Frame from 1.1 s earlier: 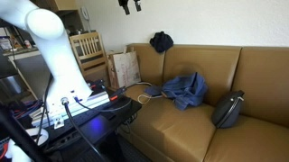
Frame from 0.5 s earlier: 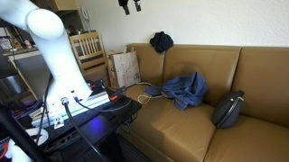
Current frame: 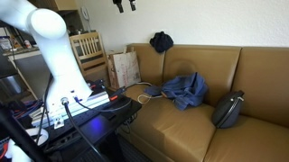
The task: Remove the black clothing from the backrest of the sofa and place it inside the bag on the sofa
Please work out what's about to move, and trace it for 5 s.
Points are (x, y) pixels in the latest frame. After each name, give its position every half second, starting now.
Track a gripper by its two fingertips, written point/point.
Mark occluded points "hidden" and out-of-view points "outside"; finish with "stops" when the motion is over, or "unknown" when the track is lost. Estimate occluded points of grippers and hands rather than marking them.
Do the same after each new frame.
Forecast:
black two-finger gripper: (121, 12)/(134, 10) (117, 20)/(128, 19) (118, 29)/(128, 29) (121, 35)/(131, 37) (126, 39)/(135, 40) (131, 37)/(140, 38) (137, 34)/(145, 35) (145, 35)/(153, 36) (151, 37)/(159, 37) (156, 39)/(163, 40) (160, 40)/(166, 40)

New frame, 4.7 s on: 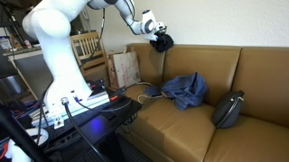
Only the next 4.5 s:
black clothing: (161, 42) (162, 41) (161, 39) (153, 34) (136, 29) (124, 41) (122, 52) hidden hidden hidden
black two-finger gripper: (159, 41)/(166, 41) (162, 40)/(165, 40) (162, 36)/(164, 36) (153, 25)/(155, 26) (135, 17)/(137, 18) (123, 30)/(125, 31) (120, 42)/(122, 42) (123, 46)/(127, 46) (128, 44)/(134, 45) (130, 44)/(138, 44)

